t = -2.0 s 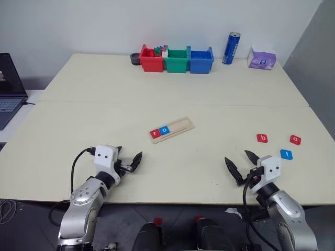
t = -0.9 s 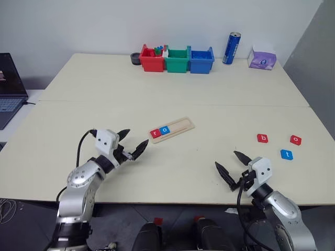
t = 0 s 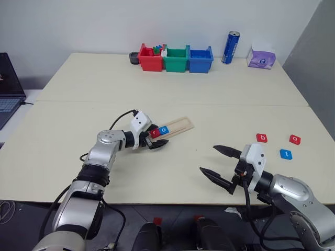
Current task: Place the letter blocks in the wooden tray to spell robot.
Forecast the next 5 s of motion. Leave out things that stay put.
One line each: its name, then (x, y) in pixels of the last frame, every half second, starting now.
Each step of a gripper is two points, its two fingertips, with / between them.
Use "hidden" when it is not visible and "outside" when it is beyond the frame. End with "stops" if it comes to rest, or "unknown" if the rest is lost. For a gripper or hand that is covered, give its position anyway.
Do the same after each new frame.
wooden tray: (171, 130) (171, 130) (173, 132) (173, 132) (173, 132) (176, 135) (191, 150) (211, 161) stops
red letter r block: (155, 133) (154, 133) (156, 135) (156, 135) (156, 135) (158, 138) (172, 149) (191, 157) stops
blue letter o block: (164, 130) (163, 131) (165, 133) (165, 133) (165, 133) (168, 135) (182, 149) (202, 158) stops
left gripper: (159, 127)/(169, 140) (159, 126)/(169, 139) (161, 127)/(170, 141) (161, 124)/(170, 140) (161, 127)/(169, 142) (163, 130)/(169, 145) (178, 142)/(181, 159) (199, 150)/(200, 169) (199, 148)/(200, 168) (191, 140)/(192, 162) (177, 139)/(179, 161)
right gripper: (199, 167)/(213, 147) (198, 167)/(211, 145) (197, 165)/(210, 144) (196, 166)/(210, 144) (195, 165)/(209, 144) (200, 177)/(213, 156) (219, 194)/(231, 171) (232, 191)/(245, 169) (233, 185)/(247, 165) (244, 159)/(262, 146) (249, 146)/(268, 140)

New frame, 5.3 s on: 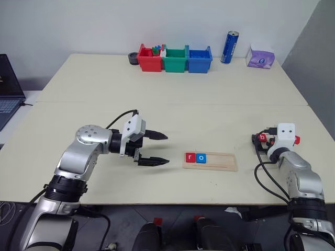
red letter b block: (261, 138) (259, 147) (256, 160) (254, 162) (254, 163) (254, 163) (239, 161) (216, 158) (215, 157) stops
left gripper: (168, 138)/(170, 161) (166, 143)/(167, 167) (168, 148)/(167, 173) (169, 148)/(169, 174) (170, 150)/(170, 175) (171, 150)/(170, 176) (169, 150)/(169, 176) (165, 153)/(165, 179) stops
right gripper: (253, 136)/(272, 136) (252, 146)/(267, 146) (250, 157)/(263, 158) (249, 162)/(265, 152) (248, 170)/(258, 152) (248, 170)/(252, 155) (235, 166)/(238, 155) (213, 163)/(216, 152) (211, 163)/(214, 150) (211, 161)/(213, 146) (213, 152)/(215, 143)

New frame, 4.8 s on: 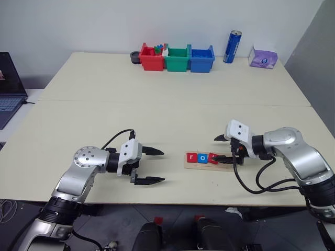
red letter o block: hidden hidden (297, 140) (297, 140) hidden (293, 138) (296, 139) hidden (265, 150) (253, 168) (253, 169)
left gripper: (164, 154)/(165, 179) (164, 154)/(165, 179) (164, 154)/(165, 179) (164, 154)/(165, 179) (167, 151)/(168, 176) (171, 147)/(172, 172) (173, 147)/(175, 172) (171, 149)/(173, 174) (167, 151)/(169, 176) stops
right gripper: (211, 158)/(214, 140) (213, 151)/(214, 145) (211, 152)/(211, 148) (212, 149)/(213, 145) (241, 139)/(250, 136) (278, 133)/(297, 131) (287, 132)/(304, 136) (283, 138)/(295, 140) (258, 148)/(271, 150) (244, 161)/(260, 163) (248, 148)/(269, 139)

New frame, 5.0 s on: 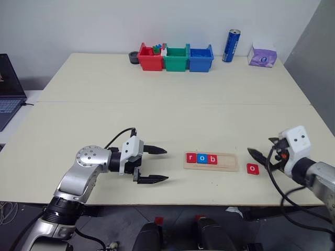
red letter o block: (253, 169) (251, 168) (241, 162) (229, 156) (225, 158) (224, 159) (224, 159) (223, 159) (223, 159) (221, 160) (219, 160)
right gripper: (248, 148)/(269, 139) (246, 176)/(254, 157) (238, 169)/(243, 154) (227, 162)/(229, 150) (224, 164)/(225, 153) (223, 165)/(224, 152) (223, 166)/(224, 146) (231, 163)/(232, 154) (231, 159)/(232, 156) (233, 154)/(236, 148) (236, 149)/(241, 139)

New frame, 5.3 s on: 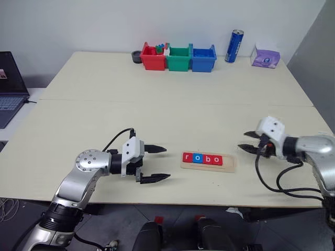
blue letter t block: hidden hidden hidden (279, 157) (245, 162) (245, 162) (244, 162) (243, 163) (234, 160) (229, 160) (226, 160)
left gripper: (167, 150)/(171, 175) (168, 149)/(171, 174) (168, 149)/(171, 174) (166, 150)/(169, 175) (160, 149)/(163, 173) (163, 148)/(166, 171) (165, 148)/(169, 172) stops
right gripper: (238, 145)/(243, 134) (261, 144)/(281, 139) (273, 149)/(289, 148) (271, 154)/(285, 156) (237, 159)/(253, 158) (236, 157)/(254, 148) (239, 167)/(247, 149) (240, 169)/(243, 156) (231, 166)/(233, 154) (226, 166)/(227, 154) (224, 167)/(224, 153)

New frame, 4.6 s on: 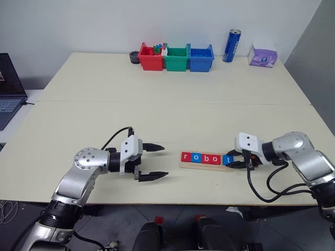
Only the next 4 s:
left gripper: (165, 149)/(169, 173) (165, 149)/(169, 173) (164, 150)/(167, 174) (162, 150)/(166, 175) (162, 151)/(166, 175) (162, 150)/(166, 175) (163, 150)/(166, 175) (161, 148)/(165, 172) (159, 141)/(163, 165)
right gripper: (226, 166)/(227, 154) (224, 168)/(224, 153) (227, 165)/(227, 154) (230, 163)/(230, 156) (230, 162)/(231, 156) (230, 162)/(230, 156) (229, 162)/(229, 156) (234, 162)/(235, 151) (239, 162)/(240, 140)

